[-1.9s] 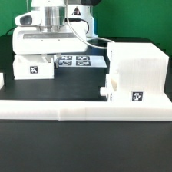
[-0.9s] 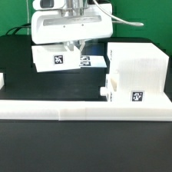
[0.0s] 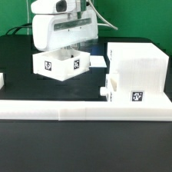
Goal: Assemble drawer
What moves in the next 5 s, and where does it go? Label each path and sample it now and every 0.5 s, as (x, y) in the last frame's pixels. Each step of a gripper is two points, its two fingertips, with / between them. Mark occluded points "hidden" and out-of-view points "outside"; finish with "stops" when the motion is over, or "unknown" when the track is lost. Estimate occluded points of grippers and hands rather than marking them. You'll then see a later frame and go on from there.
white drawer with knob: (62, 64) (71, 66) (74, 66) (73, 70) (76, 72) (78, 73) (79, 74) (87, 74) (93, 74) (95, 74) (92, 74)
gripper: (70, 62)/(71, 62) (71, 63)/(71, 63) (70, 63)/(70, 63) (70, 67)/(70, 66) (68, 68)/(68, 68) (74, 69)/(74, 69) (73, 69)/(73, 69) (83, 69)/(83, 69) (85, 70)/(85, 69) (88, 70)/(88, 69) (87, 71)/(87, 70)

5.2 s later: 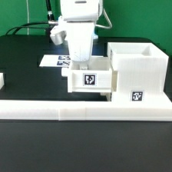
white drawer with knob: (89, 74) (95, 74) (91, 74) (92, 75) (95, 74) (96, 75) (102, 74) (103, 74) (103, 74) (103, 74) (104, 74)
gripper: (84, 71)/(84, 70) (87, 71)/(87, 70) (86, 72)/(86, 71) (86, 71)/(86, 71) (86, 71)/(86, 70) (86, 71)/(86, 71) (90, 71)/(90, 71) (90, 72)/(90, 71) (91, 72)/(90, 71) (91, 62)/(88, 55) (74, 49)/(71, 41)

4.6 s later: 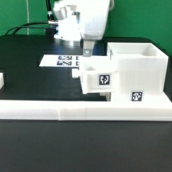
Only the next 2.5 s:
white drawer with knob: (103, 74) (104, 74) (106, 73) (107, 73) (130, 74) (129, 74)
gripper: (88, 57)/(85, 49) (73, 49)/(70, 42) (55, 61)/(53, 51) (71, 76)/(68, 64) (96, 83)/(93, 69) (83, 81)/(83, 67)

